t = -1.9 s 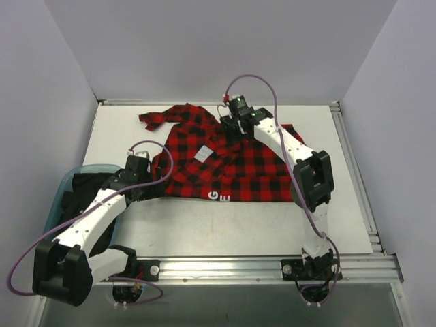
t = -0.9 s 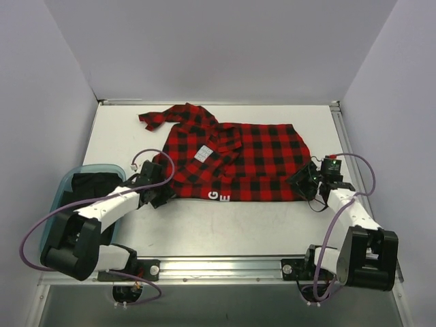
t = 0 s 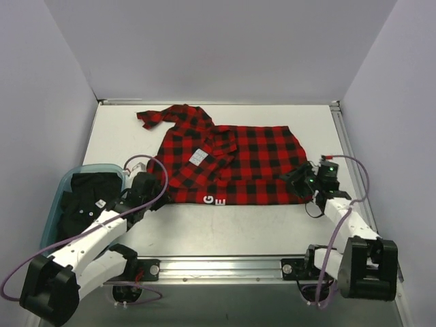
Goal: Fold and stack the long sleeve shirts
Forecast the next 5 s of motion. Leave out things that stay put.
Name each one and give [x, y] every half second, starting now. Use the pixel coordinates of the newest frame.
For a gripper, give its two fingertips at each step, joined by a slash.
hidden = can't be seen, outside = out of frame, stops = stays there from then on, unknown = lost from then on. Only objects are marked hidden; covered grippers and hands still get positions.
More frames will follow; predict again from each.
left gripper: [156, 210]/[171, 199] [180, 201]/[195, 191] [168, 206]/[181, 195] [154, 179]/[169, 169] [140, 153]/[156, 143] [136, 154]/[152, 144] [135, 156]/[150, 147] stops
right gripper: [281, 177]/[298, 196] [226, 186]/[246, 196] [268, 181]/[285, 197] [265, 163]/[281, 174] [261, 145]/[277, 151] [244, 141]/[257, 148] [233, 138]/[241, 142] [224, 122]/[228, 124] [221, 128]/[225, 130] [234, 148]/[238, 150] [251, 169]/[255, 172]

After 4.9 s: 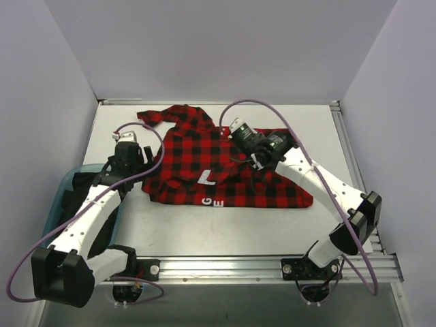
left gripper: [134, 156]/[149, 146] [133, 156]/[146, 146] [133, 156]/[146, 146] [135, 156]/[150, 147] [136, 157]/[151, 148] [136, 157]/[151, 148] [136, 157]/[151, 148] [136, 157]/[151, 148] [136, 157]/[151, 148] [136, 157]/[151, 148] [147, 160]/[161, 151]
right gripper: [247, 166]/[251, 168] [265, 184]/[269, 187] [271, 183]/[285, 187] [283, 195]/[298, 208] [281, 193]/[296, 208] [277, 191]/[292, 205] [283, 193]/[295, 204] [284, 193]/[294, 203] [285, 191]/[293, 200] [293, 182]/[300, 189] [289, 176]/[299, 184]

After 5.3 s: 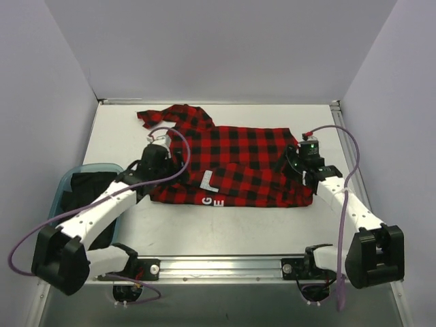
red and black plaid shirt: [224, 164] [224, 164] [224, 164] [224, 163] [224, 164] [223, 165] [224, 167] [225, 173] [225, 178] stops
left gripper: [168, 166]/[181, 153] [181, 192]/[196, 185] [175, 189]/[191, 183] [169, 189]/[184, 182] [165, 194]/[180, 186] [161, 187]/[175, 178] [152, 202]/[172, 196] [150, 204]/[170, 196] [151, 201]/[173, 191] [155, 202]/[182, 194] [162, 204]/[185, 197]
right gripper: [276, 168]/[292, 180] [229, 178]/[250, 189] [226, 163]/[246, 171] [199, 161]/[219, 170] [233, 155]/[251, 166] [255, 166]/[275, 172] [261, 194]/[282, 197] [265, 196]/[287, 199] [261, 193]/[282, 196] [247, 196]/[269, 198] [245, 198]/[266, 200]

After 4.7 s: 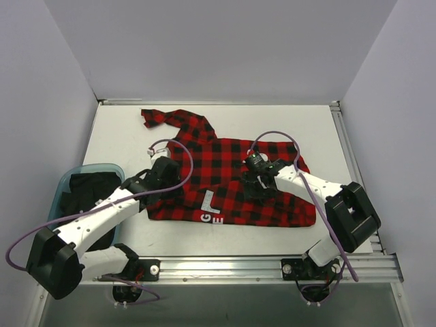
red and black plaid shirt: [225, 178] [225, 178] [225, 180] [224, 193] [224, 197] [224, 199] stops
left gripper: [157, 203]/[184, 194] [166, 204]/[185, 200] [164, 208]/[184, 204] [161, 224]/[182, 219] [154, 203]/[182, 193] [149, 196]/[178, 186] [145, 188]/[173, 178] [146, 181]/[172, 173] [151, 175]/[173, 170] [157, 168]/[174, 167] [160, 164]/[174, 165]
right gripper: [245, 198]/[266, 200] [245, 198]/[266, 200] [248, 205]/[270, 205] [255, 217]/[280, 216] [259, 190]/[282, 191] [267, 186]/[289, 190] [275, 182]/[295, 188] [280, 176]/[299, 183] [282, 167]/[299, 174] [284, 158]/[300, 164] [285, 153]/[298, 159]

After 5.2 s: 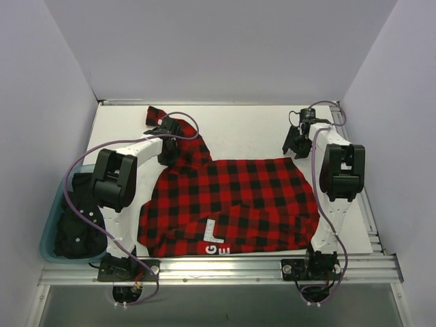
red and black plaid shirt: [225, 202] [225, 202] [225, 202] [224, 201] [222, 206] [221, 208] [221, 209] [221, 210] [221, 210] [221, 211] [221, 214]
left gripper: [160, 164]/[174, 165] [161, 164]/[174, 164] [163, 163]/[170, 164] [158, 171]/[163, 172] [157, 186]/[161, 186] [157, 197]/[161, 197] [150, 187]/[168, 182] [146, 175]/[175, 166] [158, 157]/[178, 153] [166, 160]/[175, 160] [173, 171]/[181, 169]
right gripper: [284, 153]/[297, 159] [284, 157]/[291, 161] [288, 161]/[292, 162] [291, 157]/[294, 158] [292, 172]/[296, 173] [295, 177]/[299, 178] [287, 179]/[299, 184] [279, 181]/[298, 191] [272, 190]/[293, 198] [272, 196]/[293, 203] [273, 198]/[293, 204]

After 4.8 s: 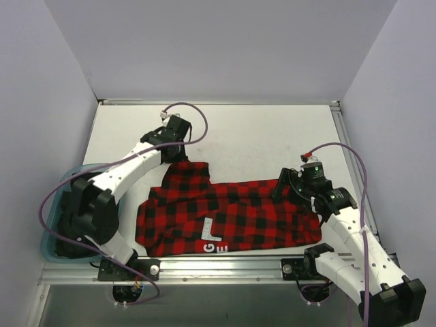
left gripper: [178, 162]/[186, 161] [164, 183]/[174, 180] [142, 185]/[162, 177] [140, 184]/[160, 180] [145, 180]/[155, 178] [156, 151]/[160, 149] [162, 141]/[176, 127] [148, 139]/[171, 125] [154, 141]/[167, 135] [159, 141]/[163, 138] [158, 138]/[161, 135]
right gripper: [273, 198]/[294, 204] [272, 200]/[293, 205] [268, 204]/[288, 206] [264, 205]/[285, 207] [263, 205]/[284, 207] [263, 205]/[283, 207] [263, 207]/[283, 209] [262, 208]/[282, 211] [259, 211]/[279, 213] [255, 213]/[275, 213] [253, 212]/[274, 213]

